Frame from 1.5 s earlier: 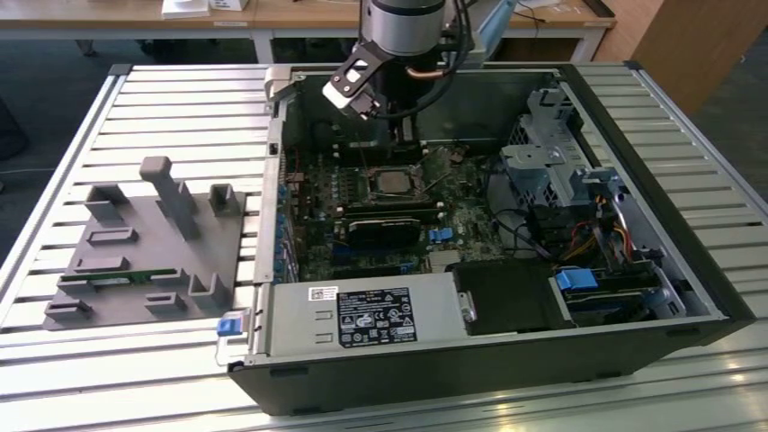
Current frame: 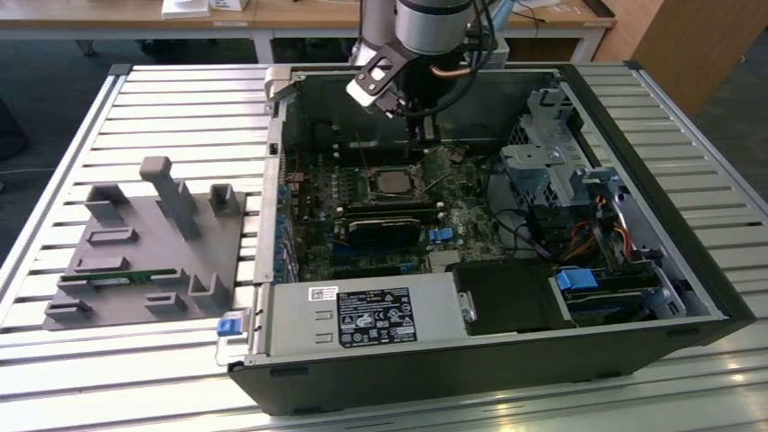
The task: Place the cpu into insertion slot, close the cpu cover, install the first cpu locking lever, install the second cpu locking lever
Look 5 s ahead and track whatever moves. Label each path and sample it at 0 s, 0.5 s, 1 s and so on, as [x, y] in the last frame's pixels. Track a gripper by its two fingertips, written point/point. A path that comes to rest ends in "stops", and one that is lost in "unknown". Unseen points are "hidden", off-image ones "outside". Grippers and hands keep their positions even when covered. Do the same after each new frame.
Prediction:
gripper: [414, 157]/[414, 157] [419, 157]/[419, 156] [420, 153]/[420, 153] [422, 152]/[422, 152] [425, 152]/[425, 152] [430, 152]/[430, 152] [436, 152]/[436, 152] [438, 153]/[438, 153] [439, 153]/[439, 153] [443, 153]/[443, 153] [448, 154]/[448, 153]

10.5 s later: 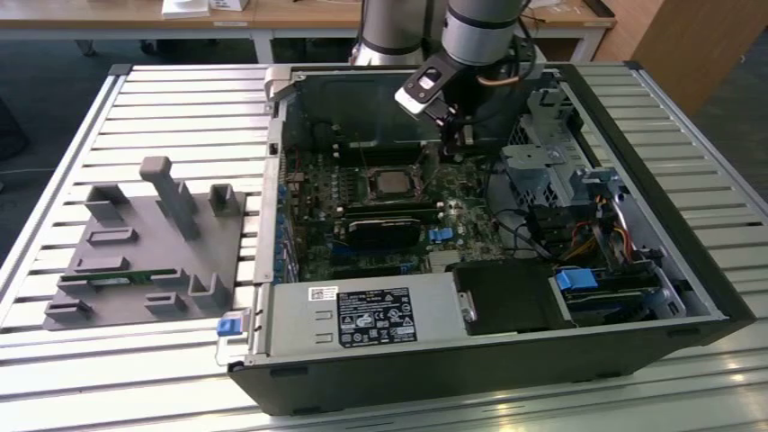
metal CPU locking lever: [427, 180] [425, 179] [422, 179] [420, 179] [418, 179] [416, 179] [414, 180] [412, 181] [410, 182] stops
gripper: [445, 161]/[445, 161] [440, 161]/[440, 161] [436, 162]/[436, 161] [433, 162]/[433, 161] [429, 162]/[429, 162] [426, 162]/[426, 162] [424, 163]/[424, 163] [419, 164]/[419, 164] [413, 167]/[413, 166] [411, 171]/[411, 171] [409, 172]/[409, 172]

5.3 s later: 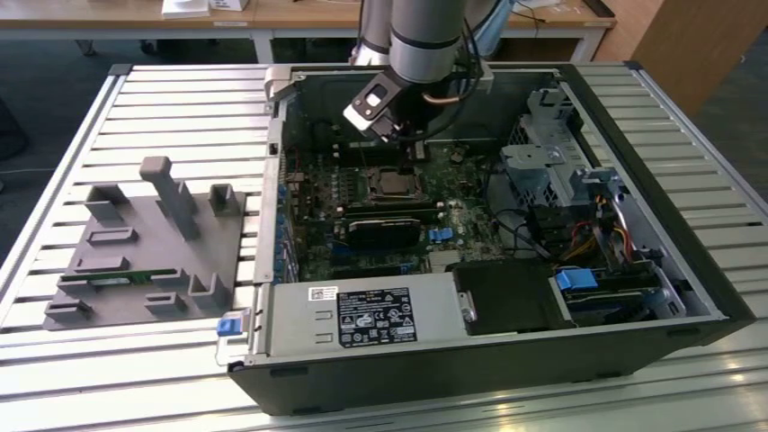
gripper: [405, 173]/[405, 172] [403, 176]/[403, 176] [403, 176]/[403, 176] [401, 176]/[401, 176] [395, 177]/[395, 177] [392, 177]/[392, 177] [391, 178]/[391, 177] [385, 179]/[385, 178] stops

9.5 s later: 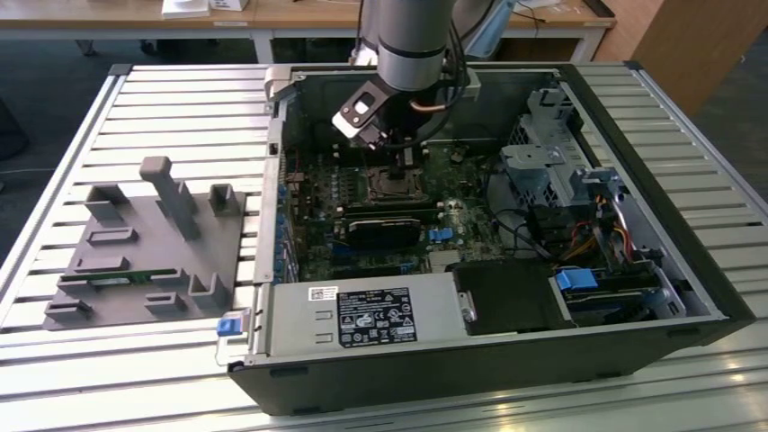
gripper: [396, 178]/[396, 177] [396, 176]/[396, 176] [396, 175]/[396, 174] [396, 172]/[396, 171] [397, 163]/[397, 163] [398, 158]/[398, 157] [398, 152]/[398, 151] stops

